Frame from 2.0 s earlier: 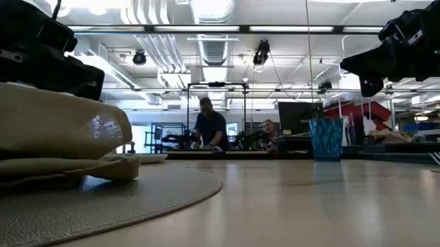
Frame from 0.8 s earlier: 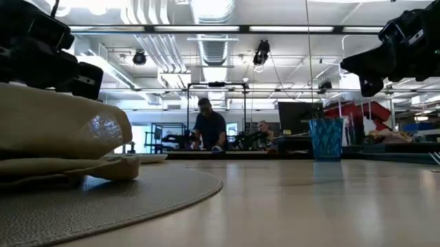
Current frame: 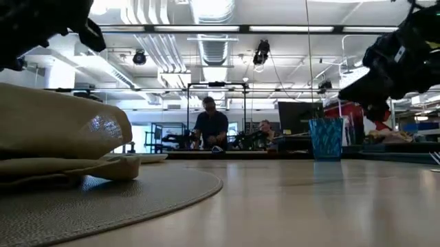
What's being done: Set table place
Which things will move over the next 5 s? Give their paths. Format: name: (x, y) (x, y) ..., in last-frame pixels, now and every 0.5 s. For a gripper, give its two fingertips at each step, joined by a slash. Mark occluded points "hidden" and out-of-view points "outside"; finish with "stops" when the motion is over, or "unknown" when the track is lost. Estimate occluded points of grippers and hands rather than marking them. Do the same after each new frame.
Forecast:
round gray placemat: (69, 198) (69, 198) (69, 198) (69, 198) (147, 183) (225, 169) stops
tan cloth napkin: (48, 136) (48, 136) (48, 136) (48, 136) (128, 141) (208, 146) (209, 146) (209, 146) (206, 147) (152, 120) (31, 141)
left gripper: (104, 48)/(98, 51) (140, 27)/(111, 73) (163, 76)/(126, 83) (142, 62)/(136, 62) (134, 65)/(129, 65) (126, 67)/(122, 68) (189, 71)/(184, 73) (205, 115)/(223, 112) (196, 120)/(203, 118) (109, 35)/(115, 33) outside
right gripper: (338, 95)/(374, 121) (292, 63)/(321, 78) (247, 122)/(252, 120) (176, 167)/(181, 168) (227, 164)/(231, 164) (277, 161)/(281, 159) (281, 80)/(285, 78) (324, 56)/(327, 55) (324, 71)/(328, 70) (318, 85)/(322, 85) (312, 90)/(317, 91)

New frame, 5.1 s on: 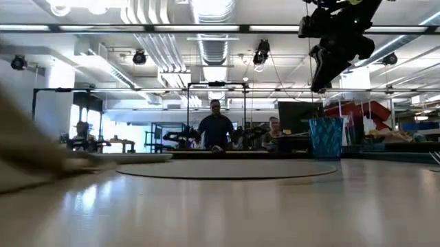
tan cloth napkin: (7, 148) (1, 131) (9, 136) (24, 152) (20, 155) (11, 154) (2, 154) stops
white plate: (114, 158) (114, 158) (114, 158) (114, 158) (114, 158) (114, 158) (114, 158) (114, 158) (114, 158) (117, 158) (177, 136)
left gripper: outside outside outside (60, 71)/(54, 66) (66, 76)/(62, 72) (73, 83)/(73, 80) (81, 90)/(84, 87) (114, 127)/(124, 128) (130, 158)/(136, 153) (139, 164)/(142, 157) (188, 119)/(190, 113)
right gripper: (311, 91)/(316, 92) (295, 80)/(298, 82) (284, 77)/(288, 79) (276, 76)/(280, 78) (269, 86)/(273, 88) (263, 99)/(267, 101) (256, 112)/(261, 114) (265, 97)/(269, 98) (272, 88)/(275, 89) (276, 89)/(279, 90) (278, 91)/(282, 92)

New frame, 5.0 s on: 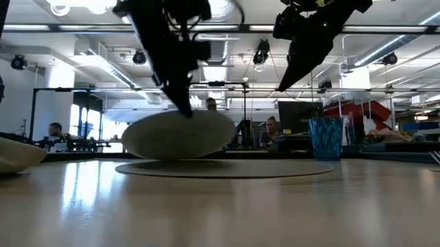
round gray placemat: (224, 168) (224, 168) (224, 168) (224, 168) (224, 168) (227, 168) (238, 167) stops
white plate: (179, 135) (210, 120) (216, 135) (220, 149) (217, 159) (219, 160) (228, 160) stops
left gripper: (189, 118)/(191, 112) (208, 93)/(211, 87) (215, 98)/(219, 92) (213, 110)/(218, 106) (169, 141)/(174, 141) (128, 146)/(131, 145) (137, 164)/(141, 162) (145, 150)/(149, 148) (152, 136)/(157, 134) (75, 101)/(80, 98) (18, 99)/(20, 96)
right gripper: (278, 91)/(282, 92) (281, 91)/(285, 93) (281, 91)/(285, 93) (287, 99)/(289, 98) (310, 135)/(307, 128) (315, 159)/(318, 157) (312, 161)/(316, 159) (307, 156)/(310, 154) (301, 151)/(305, 149) (303, 130)/(309, 127) (301, 123)/(314, 119)

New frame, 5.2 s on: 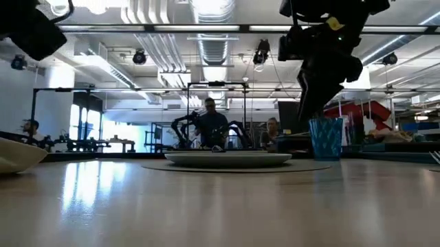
tan cloth napkin: (0, 154) (0, 154) (0, 152) (60, 143) (159, 129) (167, 109) (174, 89) (167, 83) (170, 86) (182, 83) (186, 89)
left gripper: (0, 103)/(0, 99) (0, 127)/(0, 123) (0, 117)/(0, 114) (69, 81)/(72, 77) (184, 26)/(192, 23) (181, 14)/(188, 13) (178, 2)/(184, 2) stops
right gripper: (300, 123)/(316, 118) (300, 123)/(316, 118) (299, 122)/(316, 118) (290, 111)/(300, 99) (275, 93)/(274, 69) (246, 75)/(248, 59) (217, 57)/(222, 49) (171, 64)/(175, 53) (170, 73)/(174, 65) (226, 55)/(229, 50) (234, 82)/(237, 72)

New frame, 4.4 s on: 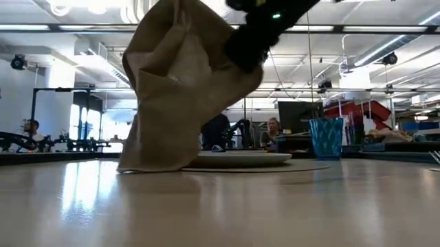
tan cloth napkin: (181, 82) (186, 88) (190, 94) (192, 96) (193, 96) (226, 82) (231, 68) (228, 74) (229, 88) (218, 108) (176, 120)
right gripper: (225, 52)/(228, 48) (233, 79)/(236, 69) (241, 106)/(244, 91) (242, 101)/(245, 89) (241, 83)/(243, 76) (283, 24)/(287, 22) outside outside outside outside (256, 13)/(259, 12)

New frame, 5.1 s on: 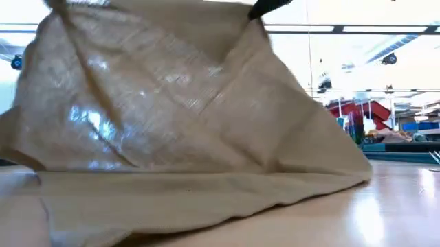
tan cloth napkin: (172, 123) (134, 165) (126, 168) (118, 171) (117, 174) (117, 178) (140, 183) (178, 188) (188, 186) stops
left gripper: (55, 3)/(60, 0) (80, 48)/(85, 46) (83, 58)/(89, 56) (87, 68)/(93, 67) (80, 78)/(85, 76) (75, 89)/(80, 88) (50, 97)/(53, 95) (8, 102)/(9, 99) (39, 105)/(45, 101) (21, 104)/(24, 98) (20, 102)/(30, 88)
right gripper: (249, 17)/(252, 19) (239, 86)/(244, 87) (253, 101)/(256, 88) (268, 116)/(268, 89) (267, 116)/(285, 105) (235, 156)/(283, 148) (279, 152)/(324, 142) (385, 88)/(405, 91) (378, 95)/(386, 99) (376, 95)/(382, 98) (380, 90)/(387, 94)

